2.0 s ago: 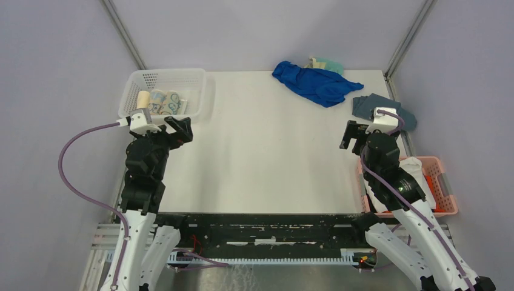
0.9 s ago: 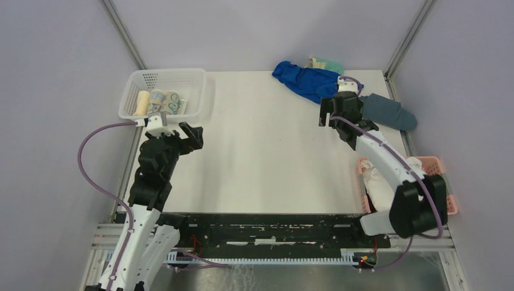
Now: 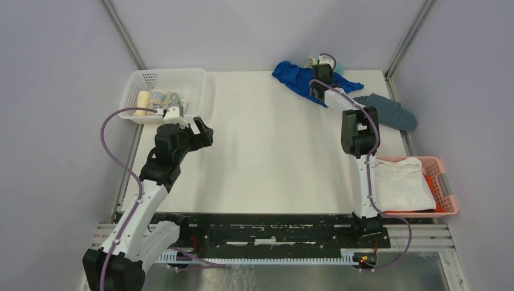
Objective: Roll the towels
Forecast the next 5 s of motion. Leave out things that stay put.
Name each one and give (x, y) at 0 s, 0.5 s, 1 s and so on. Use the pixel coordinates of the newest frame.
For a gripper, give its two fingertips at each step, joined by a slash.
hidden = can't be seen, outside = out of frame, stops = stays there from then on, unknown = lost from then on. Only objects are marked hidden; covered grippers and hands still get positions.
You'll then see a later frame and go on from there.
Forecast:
blue towel: (316, 84) (308, 86) (291, 116) (266, 147) (252, 166) (261, 175) (265, 171) (269, 167) (268, 165) stops
yellow and teal towel: (325, 68) (321, 85) (323, 91) stops
robot's left gripper: (190, 134)/(211, 130) (190, 134)/(210, 130) (188, 133)/(209, 130) (190, 134)/(211, 131) (192, 137)/(212, 134) (216, 163)/(234, 160) (228, 178)/(246, 179) (220, 164)/(234, 163) (213, 148)/(232, 147) (195, 161)/(213, 155) (193, 162)/(212, 156)
robot's right gripper: (318, 91)/(325, 91) (323, 86)/(323, 86) (297, 85)/(297, 85) (255, 118)/(255, 118) (294, 147)/(304, 141) (301, 152)/(315, 148) (303, 143)/(316, 143) (328, 143)/(341, 146) (330, 130)/(344, 132) (324, 129)/(333, 126) (324, 130)/(328, 128)

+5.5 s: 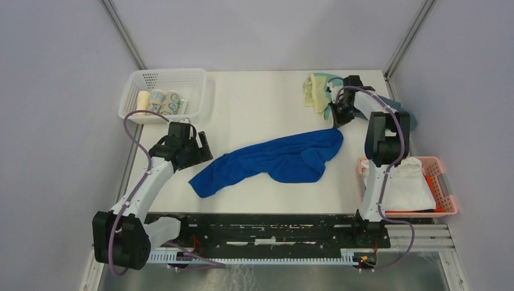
blue towel: (271, 161) (280, 157) (286, 155) (286, 155) (286, 155) (285, 155) (285, 155) (267, 133) (242, 113) (254, 160) (265, 158)
robot's left gripper: (192, 163)/(210, 156) (191, 169)/(206, 163) (195, 168)/(204, 164) (199, 162)/(202, 161) (197, 165)/(204, 163) (199, 166)/(206, 164) (203, 166)/(203, 166) (187, 107)/(187, 107) (147, 98)/(147, 98) (132, 127)/(132, 127) (181, 139)/(181, 139)
robot's right gripper: (335, 128)/(335, 128) (348, 126)/(348, 126) (346, 126)/(346, 126) (344, 126)/(344, 126) (343, 126)/(343, 126) (343, 127)/(343, 127) (343, 127)/(343, 127) (352, 99)/(352, 99) (366, 86)/(366, 86) (360, 107)/(360, 107) (342, 120)/(342, 120)

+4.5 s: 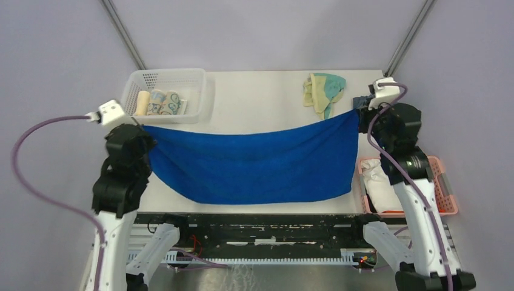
blue towel: (255, 164) (266, 158) (267, 146) (267, 152) (267, 158) stops
robot's left gripper: (139, 129)/(139, 129) (182, 137)/(182, 137) (181, 120)/(181, 120) (178, 131)/(178, 131) (179, 150)/(179, 150) (179, 166)/(185, 163) (175, 158)/(187, 150) (179, 158)/(191, 149) (177, 153)/(185, 145) (185, 155)/(190, 150) (185, 145)/(185, 145)
robot's right gripper: (356, 109)/(356, 109) (343, 118)/(343, 118) (347, 107)/(347, 107) (356, 120)/(356, 120) (359, 142)/(359, 142) (351, 152)/(358, 154) (345, 145)/(356, 147) (327, 141)/(336, 143) (319, 141)/(328, 142) stops

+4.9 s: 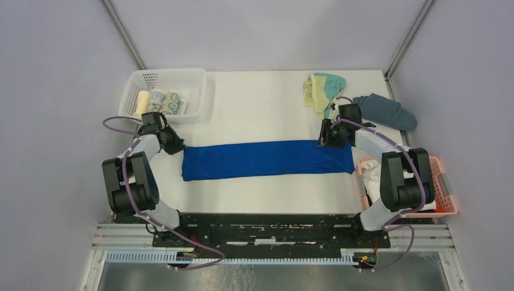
blue towel: (267, 159) (266, 158) (265, 157) (258, 156) (252, 156) stops
robot's left gripper: (186, 146)/(186, 146) (180, 145)/(181, 144) (181, 144)/(189, 138) (191, 156)/(200, 151) (180, 156)/(189, 150) stops
robot's right gripper: (317, 144)/(326, 145) (321, 144)/(330, 145) (333, 142)/(343, 143) (339, 141)/(348, 143) (330, 142)/(338, 144) (329, 143)/(337, 145) (329, 144)/(335, 146) (331, 145)/(332, 145) (334, 137)/(334, 137) (333, 136)/(337, 137) (325, 158)/(330, 159)

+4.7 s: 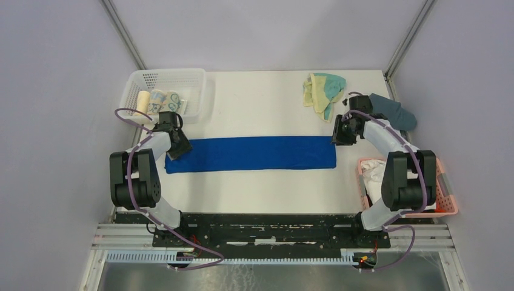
blue towel: (251, 154) (251, 154) (251, 155) (252, 154) (254, 154) (254, 154) (254, 154) (263, 152) (272, 151) (285, 149) (298, 147)
robot's left gripper: (179, 157)/(188, 151) (178, 157)/(188, 152) (178, 158)/(187, 152) (180, 157)/(190, 151) (181, 160)/(191, 155) (182, 159)/(194, 153) (180, 151)/(197, 144) (178, 153)/(195, 146) (178, 153)/(195, 146) (186, 153)/(202, 146) (206, 152)/(219, 145)
robot's right gripper: (330, 143)/(335, 144) (327, 163)/(332, 164) (334, 166)/(340, 167) (330, 145)/(336, 146) (330, 142)/(333, 142) (333, 137)/(340, 138) (331, 147)/(339, 148) (332, 149)/(334, 149) (344, 145)/(344, 145) (389, 118)/(389, 118) (329, 121)/(329, 121)

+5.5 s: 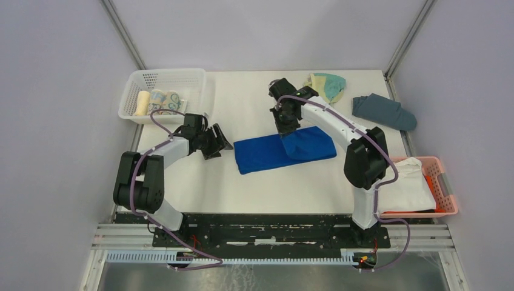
blue towel: (286, 149) (278, 152) (275, 153) (272, 154) stops
robot's left gripper: (221, 154)/(232, 147) (231, 156)/(236, 153) (233, 157)/(236, 156) (234, 158)/(237, 156) (235, 158)/(237, 156) (234, 158)/(237, 156) (234, 158)/(236, 157) (222, 162)/(230, 157) (220, 158)/(231, 152) (231, 158)/(236, 155) (232, 160)/(237, 157)
robot's right gripper: (282, 136)/(282, 136) (263, 142)/(263, 142) (250, 145)/(250, 145) (245, 149)/(245, 149) (243, 149)/(243, 149) (241, 147)/(241, 147) (238, 151)/(238, 151) (231, 152)/(240, 151) (274, 142)/(285, 142) (293, 148)/(307, 148) (296, 146)/(310, 146)

